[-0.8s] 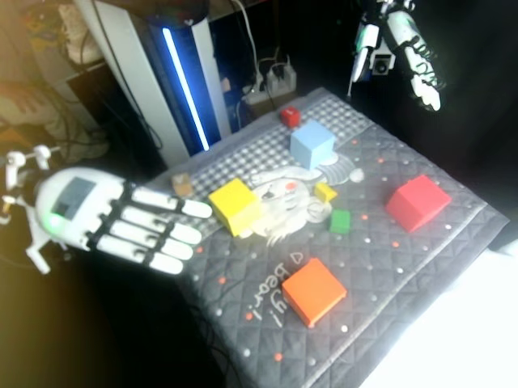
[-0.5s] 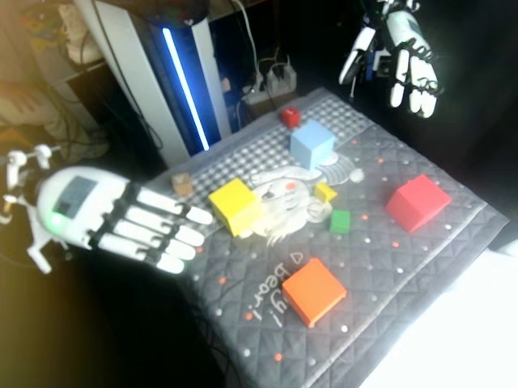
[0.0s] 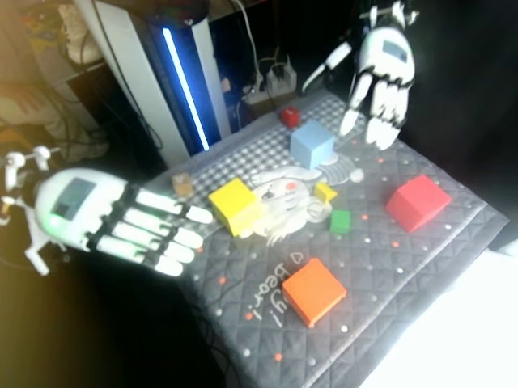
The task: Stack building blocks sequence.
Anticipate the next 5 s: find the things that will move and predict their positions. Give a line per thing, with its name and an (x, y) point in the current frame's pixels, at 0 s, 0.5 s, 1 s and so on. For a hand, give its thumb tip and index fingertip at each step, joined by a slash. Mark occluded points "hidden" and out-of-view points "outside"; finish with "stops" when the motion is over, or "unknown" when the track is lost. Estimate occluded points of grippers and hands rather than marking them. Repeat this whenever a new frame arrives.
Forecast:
light blue cube: (312, 145) (312, 145) (312, 145) (321, 141) (361, 132) (395, 149) (428, 166) (434, 174) (434, 179) (433, 185) (433, 186)
right robot hand: (303, 91)/(342, 134) (291, 112)/(310, 165) (294, 120)/(305, 166) (304, 122)/(311, 162) (340, 113)/(356, 146) (370, 133)/(397, 165) (401, 154)/(438, 184) (406, 161)/(452, 196) (405, 166)/(458, 207) (404, 170)/(464, 218) (396, 166)/(481, 215)

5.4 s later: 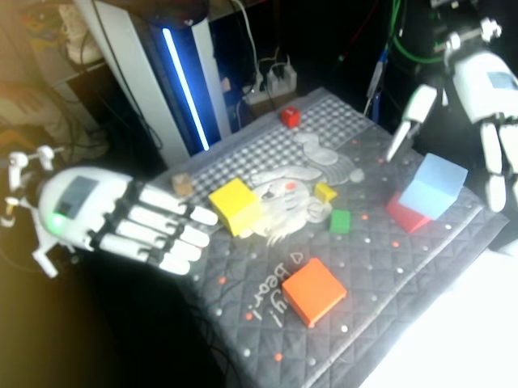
large yellow cube: (236, 207) (236, 207) (236, 207) (236, 207) (239, 207) (269, 223) (307, 245) hidden hidden (321, 282) (321, 282)
left robot hand: (152, 200)/(217, 220) (170, 160)/(249, 158) (189, 169)/(260, 172) (207, 179)/(270, 185) (223, 186)/(276, 196) (250, 199)/(306, 213) (286, 230)/(355, 249) (295, 254)/(361, 277) (297, 256)/(372, 278) (294, 253)/(386, 273) (272, 229)/(370, 239)
right robot hand: (388, 160)/(497, 210) (346, 93)/(426, 98) (342, 90)/(421, 92) (338, 86)/(417, 85) (334, 85)/(413, 84) (332, 87)/(409, 89) (332, 90)/(408, 94) (331, 91)/(406, 99) (330, 91)/(403, 103) (330, 91)/(403, 102) (331, 88)/(406, 93)

